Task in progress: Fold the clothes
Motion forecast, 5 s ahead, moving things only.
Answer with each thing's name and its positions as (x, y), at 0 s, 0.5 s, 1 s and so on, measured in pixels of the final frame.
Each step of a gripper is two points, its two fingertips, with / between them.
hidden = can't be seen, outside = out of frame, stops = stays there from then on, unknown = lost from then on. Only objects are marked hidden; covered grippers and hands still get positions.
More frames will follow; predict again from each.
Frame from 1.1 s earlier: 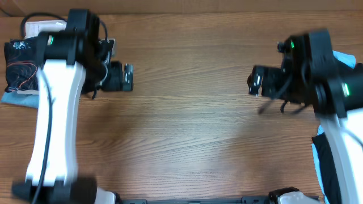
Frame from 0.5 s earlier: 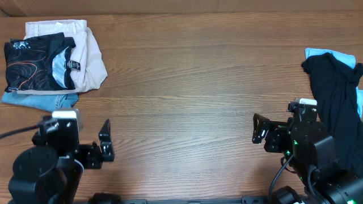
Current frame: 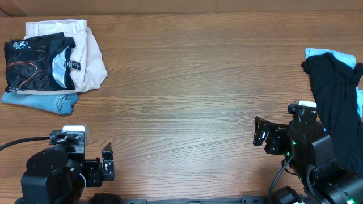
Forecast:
robot's left gripper: (70, 146)/(110, 146) (70, 147)/(110, 146) (70, 147)/(110, 146) (70, 147)/(110, 147) (70, 147)/(110, 147) (70, 147)/(110, 147) (74, 143)/(112, 143) (91, 123)/(123, 123) (98, 120)/(129, 120) stops
robot's right gripper: (256, 119)/(289, 123) (281, 115)/(313, 127) (298, 121)/(329, 134) (288, 107)/(316, 115) (281, 110)/(307, 118) stops

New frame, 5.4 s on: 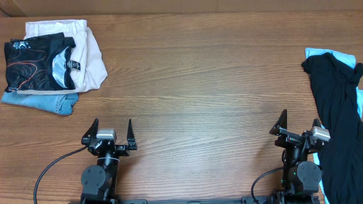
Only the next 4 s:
robot's right gripper: (285, 111)/(315, 120) (285, 111)/(316, 120) (285, 111)/(316, 120) (285, 111)/(315, 120) (270, 112)/(301, 116) (275, 111)/(306, 117) (270, 113)/(301, 115) stops

